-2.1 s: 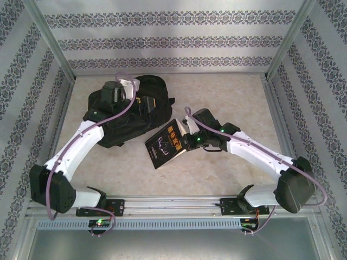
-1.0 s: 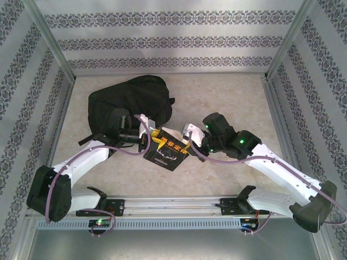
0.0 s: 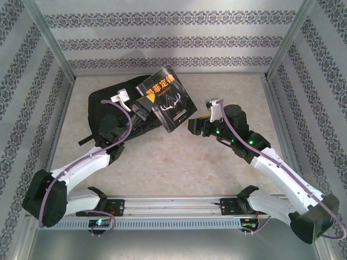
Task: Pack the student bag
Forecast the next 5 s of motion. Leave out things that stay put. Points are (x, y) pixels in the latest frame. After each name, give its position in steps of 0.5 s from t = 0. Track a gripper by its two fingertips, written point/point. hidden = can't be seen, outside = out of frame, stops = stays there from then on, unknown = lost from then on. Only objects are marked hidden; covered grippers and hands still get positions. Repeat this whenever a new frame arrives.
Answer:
black book with orange title: (166, 99) (158, 89) (155, 84) (154, 83) (169, 89) (193, 100) (209, 109) (215, 114) (214, 116) (209, 119) (200, 133)
black backpack: (129, 109) (129, 109) (129, 109) (129, 109) (129, 109) (129, 109) (129, 109) (129, 109) (135, 114) (147, 125) (152, 133)
robot's left gripper: (152, 95)/(153, 94) (140, 88)/(140, 87) (138, 86)/(138, 85) (137, 86)/(136, 85) (138, 88)/(138, 87) (146, 88)/(153, 86) (159, 92)/(171, 93) (166, 91)/(171, 92) (169, 99)/(170, 99) (164, 111)/(165, 111) (153, 109)/(154, 109)
robot's right gripper: (188, 121)/(198, 118) (176, 102)/(182, 110) (162, 99)/(162, 111) (168, 93)/(167, 98) (171, 94)/(171, 95) (200, 103)/(200, 104) (216, 116)/(218, 117) (221, 121)/(222, 122) (221, 121)/(223, 122) (215, 123)/(217, 124) (211, 138)/(212, 139)

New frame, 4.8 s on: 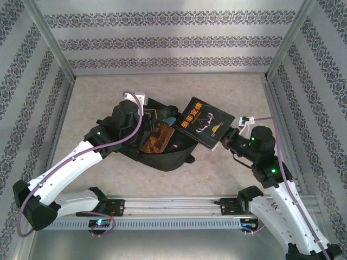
black book with orange title: (204, 123) (195, 141) (184, 137) (169, 136) (158, 133) (149, 132) hidden hidden hidden hidden hidden
robot's left gripper: (154, 111)/(154, 112) (154, 107)/(155, 107) (159, 110)/(159, 110) (163, 110)/(164, 110) (166, 109)/(167, 109) (164, 114)/(164, 114) (167, 120)/(174, 120) (143, 115)/(159, 115) (124, 145)/(138, 135) (121, 152)/(134, 140) (115, 158)/(127, 144)
robot's right gripper: (213, 129)/(214, 130) (205, 147)/(206, 149) (195, 140)/(196, 142) (179, 136)/(180, 137) (150, 126)/(154, 130) (158, 131)/(167, 135) (183, 140)/(190, 140) (168, 161)/(175, 157) (152, 166)/(158, 161) (146, 168)/(152, 164) (145, 164)/(145, 164)

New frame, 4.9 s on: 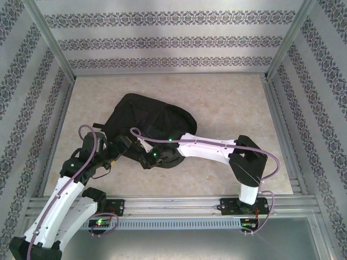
robot's left gripper: (116, 156)/(129, 143) (118, 163)/(129, 148) (125, 155)/(131, 145) (131, 149)/(132, 148) (136, 148)/(136, 148) (137, 148)/(137, 147) (137, 147)/(137, 146) (137, 147)/(137, 146) (135, 147)/(135, 147) (133, 148)/(134, 148) (133, 145)/(133, 145)
robot's right gripper: (144, 165)/(146, 164) (150, 163)/(150, 163) (153, 161)/(153, 161) (152, 161)/(156, 160) (151, 167)/(159, 165) (149, 170)/(158, 167) (149, 161)/(151, 161) (155, 161)/(155, 161) (164, 158)/(164, 158) (177, 157)/(177, 157) (182, 160)/(182, 160)

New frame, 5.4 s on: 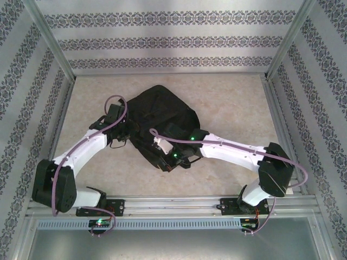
black backpack: (160, 126) (161, 124) (161, 124) (161, 124) (161, 124) (159, 126) (158, 127) (157, 128) (157, 128) stops
robot's left gripper: (132, 132)/(137, 129) (129, 138)/(135, 131) (137, 145)/(142, 140) (138, 149)/(142, 144) (141, 145)/(142, 144) (132, 145)/(133, 145) (130, 145)/(130, 144) (123, 151)/(129, 146) (131, 164)/(137, 158) (135, 164)/(140, 159) (134, 161)/(134, 161)
robot's right gripper: (161, 168)/(162, 168) (151, 161)/(152, 161) (152, 161)/(152, 161) (152, 161)/(152, 161) (152, 163)/(152, 163) (154, 162)/(154, 162) (160, 161)/(160, 161) (148, 169)/(148, 169) (147, 170)/(147, 170) (147, 170)/(147, 170) (156, 171)/(156, 171)

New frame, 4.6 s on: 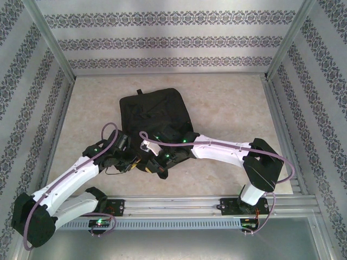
black backpack: (156, 129) (155, 131) (150, 133) (148, 131) (146, 130) (144, 129) (144, 129) (145, 128) (146, 128) (158, 127) (165, 131)
robot's left gripper: (136, 163)/(139, 160) (132, 161)/(132, 160) (120, 159)/(121, 159) (104, 147)/(111, 143) (112, 156)/(122, 148) (125, 168)/(133, 157) (131, 161)/(132, 160) (130, 163)/(130, 162) (139, 161)/(140, 160) (164, 157)/(165, 157) (174, 166)/(181, 164)
robot's right gripper: (147, 170)/(147, 170) (159, 169)/(159, 169) (171, 165)/(171, 165) (163, 163)/(163, 163) (149, 162)/(149, 162) (148, 161)/(148, 161) (151, 163)/(151, 163) (169, 150)/(169, 150) (179, 141)/(179, 141) (190, 133)/(203, 134) (209, 131)/(223, 133)

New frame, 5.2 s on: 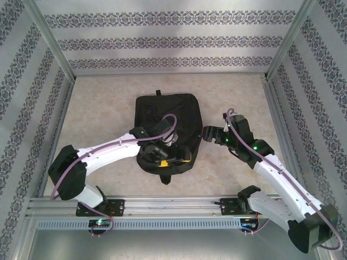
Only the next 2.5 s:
robot's left gripper: (170, 164)/(188, 160) (133, 121)/(153, 122) (92, 132)/(112, 131) (96, 132)/(114, 130) (99, 120)/(118, 119) (95, 128)/(114, 126)
robot's right gripper: (206, 130)/(224, 133) (210, 116)/(230, 116) (223, 115)/(243, 114) (229, 120)/(247, 122) (225, 118)/(243, 118) (225, 118)/(243, 118)

